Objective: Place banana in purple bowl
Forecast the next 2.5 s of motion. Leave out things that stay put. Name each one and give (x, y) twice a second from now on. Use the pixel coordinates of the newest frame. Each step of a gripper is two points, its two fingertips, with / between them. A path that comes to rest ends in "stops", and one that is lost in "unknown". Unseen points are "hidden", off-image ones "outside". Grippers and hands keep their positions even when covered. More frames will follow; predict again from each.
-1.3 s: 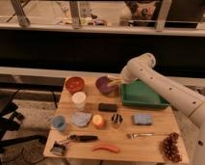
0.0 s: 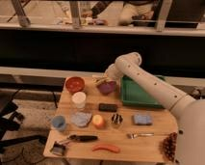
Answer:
robot's right gripper: (105, 78)/(105, 77) (105, 78)/(104, 77) (104, 77)/(103, 76) (105, 77)/(105, 76) (106, 80)/(103, 74) (108, 84)/(102, 68)

